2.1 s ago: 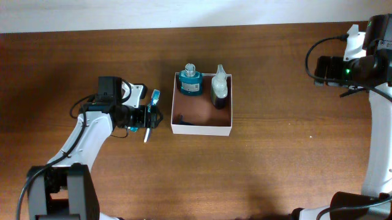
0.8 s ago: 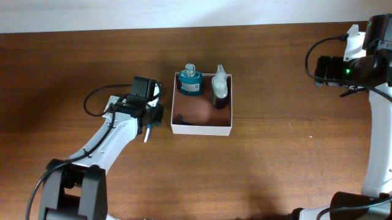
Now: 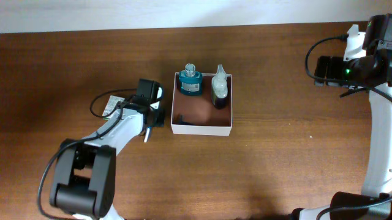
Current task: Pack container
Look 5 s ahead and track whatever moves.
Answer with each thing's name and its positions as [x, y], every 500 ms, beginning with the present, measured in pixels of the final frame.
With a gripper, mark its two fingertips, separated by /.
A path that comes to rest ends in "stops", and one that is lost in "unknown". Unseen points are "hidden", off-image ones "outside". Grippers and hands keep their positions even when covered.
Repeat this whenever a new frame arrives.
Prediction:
blue and white toothbrush: [151, 116] [152, 116] [152, 116] [152, 116] [154, 115] [154, 114] [151, 109] [155, 103] [164, 108] [176, 112] [191, 102]
robot's left gripper: [151, 115]/[158, 116] [153, 117]/[157, 117] [153, 117]/[157, 117] [151, 117]/[158, 117] [154, 117]/[155, 117] [155, 115]/[155, 115] [151, 106]/[151, 106] [154, 98]/[154, 98] [162, 111]/[162, 111] [181, 112]/[181, 112] [189, 101]/[189, 101]

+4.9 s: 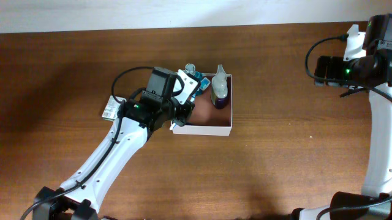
teal toothpaste tube: hidden hidden hidden hidden hidden [144, 116] [144, 116] [145, 116] [148, 116] [160, 113] [174, 110]
robot's left gripper: [189, 103]/[189, 103] [193, 96]/[193, 96] [195, 97]/[195, 97] [188, 92]/[202, 103] [168, 89]/[182, 97] [131, 95]/[158, 97] [139, 107]/[164, 108] [147, 112]/[159, 112] [152, 114]/[152, 114] [164, 92]/[166, 92] [188, 96]/[189, 97]

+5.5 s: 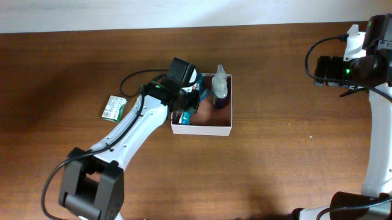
teal toothpaste tube: [188, 108] [195, 112] [199, 114] stops
green and white soap box: [114, 109] [114, 109] [114, 109] [114, 109] [114, 109] [114, 109] [114, 109] [115, 109] [117, 109] [119, 108] [122, 106]
robot's left gripper: [191, 99]/[192, 99] [189, 97]/[196, 99] [183, 101]/[190, 102] [119, 95]/[130, 93] [101, 102]/[128, 101] [107, 108]/[133, 111] [107, 108]/[133, 111] [107, 108]/[133, 111] [111, 108]/[133, 110] [114, 106]/[134, 108] [116, 106]/[133, 107]

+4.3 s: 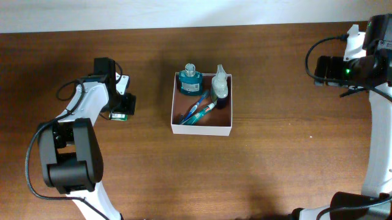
green and white soap box: [119, 108] [119, 108] [125, 103] [130, 97] [135, 92] [170, 94] [185, 98] [189, 100] [189, 102] [189, 104] [188, 105]
robot's left gripper: [114, 107]/[133, 109] [115, 107]/[134, 108] [119, 106]/[131, 107] [118, 105]/[130, 105] [133, 91]/[144, 89] [168, 89]/[180, 89] [186, 96]/[198, 98] [185, 97]/[197, 98] [185, 99]/[196, 100] [184, 100]/[196, 101] [183, 102]/[195, 103]

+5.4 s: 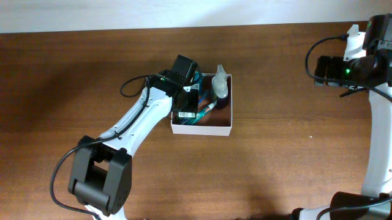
robot's left gripper: [182, 103]/[195, 104] [181, 101]/[197, 102] [180, 94]/[197, 95] [132, 86]/[160, 82] [112, 88]/[141, 81] stops
robot's right gripper: [315, 73]/[352, 76] [315, 73]/[352, 76] [315, 73]/[352, 76] [315, 73]/[352, 76] [315, 73]/[352, 76] [315, 73]/[352, 76] [316, 73]/[353, 76] [339, 49]/outside [297, 93]/[343, 85] [288, 111]/[329, 104] [284, 124]/[324, 117]

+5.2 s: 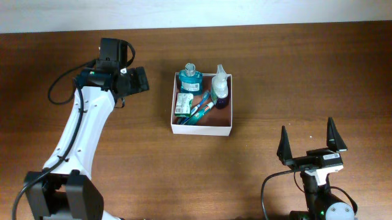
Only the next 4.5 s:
robot's left gripper: [111, 88]/[141, 81] [111, 88]/[141, 81] [111, 88]/[141, 81] [111, 88]/[141, 81] [111, 88]/[141, 81] [111, 88]/[141, 81] [111, 88]/[141, 81] [110, 93]/[141, 86] [126, 115]/[154, 110] [125, 126]/[152, 121]
robot's right gripper: [284, 126]/[324, 119] [280, 129]/[318, 122] [269, 134]/[301, 126] [266, 138]/[298, 130] stops

